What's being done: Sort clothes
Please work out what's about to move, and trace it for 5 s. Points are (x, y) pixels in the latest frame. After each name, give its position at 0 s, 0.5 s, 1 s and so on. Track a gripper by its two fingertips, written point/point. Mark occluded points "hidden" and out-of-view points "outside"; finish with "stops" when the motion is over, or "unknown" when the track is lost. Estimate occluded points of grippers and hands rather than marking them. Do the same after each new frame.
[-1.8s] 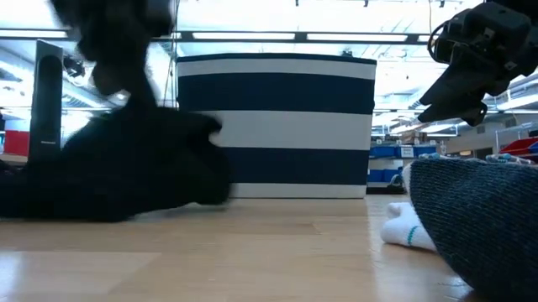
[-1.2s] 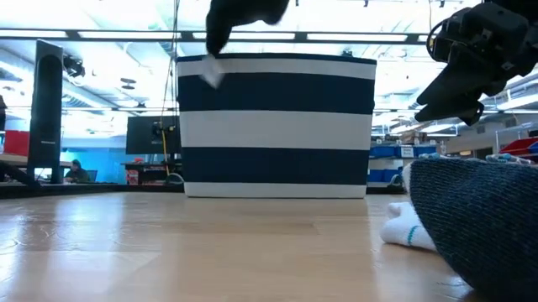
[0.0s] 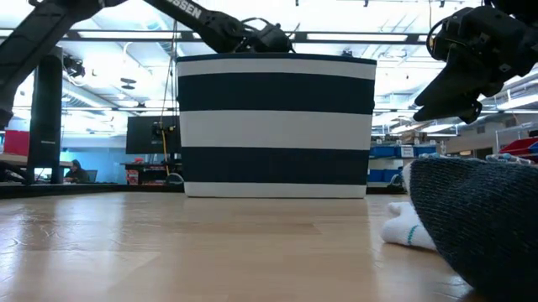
robot's left gripper: (299, 130)/(301, 129) (292, 97)/(297, 94) (292, 44)/(296, 39) (269, 4)/outside (226, 6)/outside (194, 105)/(194, 102) (179, 122)/(176, 118) (177, 126)/(173, 123) stops
robot's right gripper: (415, 104)/(413, 118) (414, 104)/(413, 118) (416, 108)/(415, 122) (415, 107)/(415, 121) (413, 102)/(411, 116) (416, 100)/(413, 112) (449, 101)/(443, 115) (503, 168)/(496, 175) outside (490, 205)/(489, 205) (437, 172)/(437, 172)

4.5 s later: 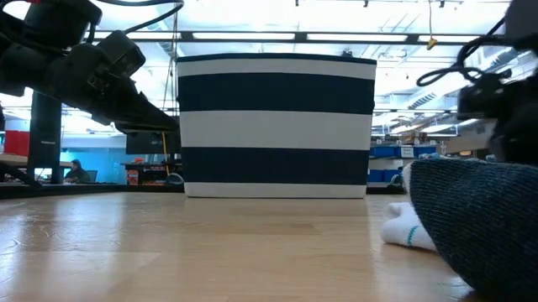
grey garment: hidden (479, 183) (397, 126) (346, 27) hidden hidden hidden hidden hidden hidden hidden
teal sock: hidden (433, 204) (420, 204) stops
robot's right gripper: (490, 205)/(489, 205) (437, 172)/(437, 172) (386, 53)/(386, 53) outside outside (275, 67)/(275, 67) (265, 131)/(266, 131) (278, 92)/(282, 95) (312, 31)/(314, 37) (357, 8)/(358, 17) (393, 86)/(392, 95)

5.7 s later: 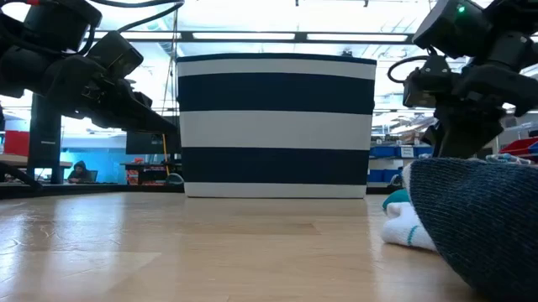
teal sock: (420, 204) (389, 153) (357, 103) (321, 31) (290, 33) hidden hidden hidden hidden hidden hidden
robot's right gripper: (434, 177)/(429, 180) (423, 218)/(416, 217) (369, 139)/(369, 139) (308, 13)/(308, 13) (288, 11)/(288, 11) (282, 58)/(285, 59) (330, 33)/(337, 38) (418, 32)/(424, 44) (503, 74)/(512, 86) outside outside

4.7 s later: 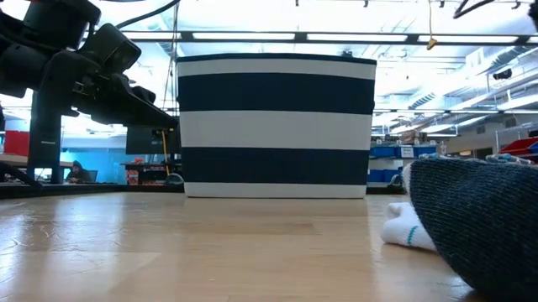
small pink sock: hidden hidden hidden hidden hidden (418, 38) (336, 29) (312, 46) hidden hidden hidden
robot's left gripper: (176, 123)/(170, 122) (176, 123)/(170, 122) (176, 123)/(170, 122) (176, 123)/(170, 122) (178, 113)/(172, 111) (178, 96)/(171, 93) (161, 69)/(153, 63) (147, 51)/(137, 44) (142, 60)/(135, 53) (141, 83)/(134, 76) (141, 79)/(134, 72)
robot's right gripper: outside outside outside outside (530, 69)/(531, 69) (397, 18)/(397, 18) (322, 12)/(322, 13) (309, 42)/(310, 42) (309, 56)/(309, 57) (305, 69)/(306, 70) (328, 51)/(335, 55)

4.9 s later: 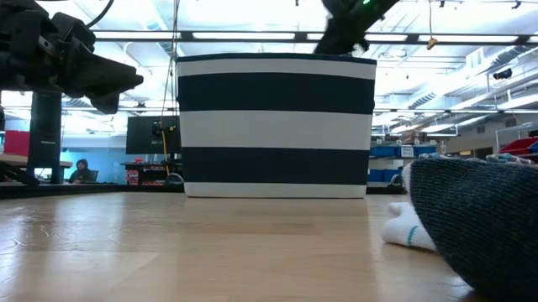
white sock with dark toe: (471, 223) (471, 223) (471, 223) (472, 223) (472, 223) (286, 198) (258, 67) (279, 62) hidden hidden hidden
robot's right gripper: (313, 55)/(319, 60) (403, 24)/(404, 38) (433, 101)/(418, 111) (433, 154)/(408, 160) (430, 212)/(397, 209) (306, 168)/(306, 168) (267, 25)/(267, 25) (290, 9)/(290, 9) (306, 80)/(307, 80) (318, 61)/(323, 64) (371, 45)/(375, 52)

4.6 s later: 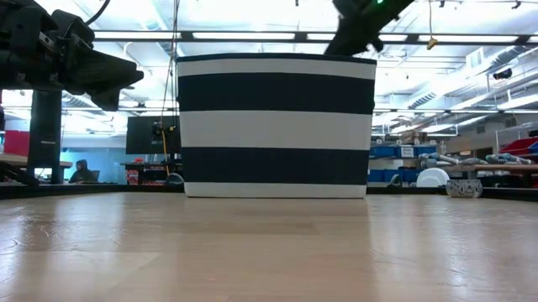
pale pink garment: hidden hidden hidden hidden hidden hidden (493, 158) (383, 130) (305, 60) (261, 14) hidden
robot's right gripper: (323, 56)/(329, 59) (387, 40)/(389, 48) (456, 31)/(455, 41) outside outside outside (510, 132)/(510, 132) (377, 77)/(377, 77) (306, 18)/(306, 18) outside outside

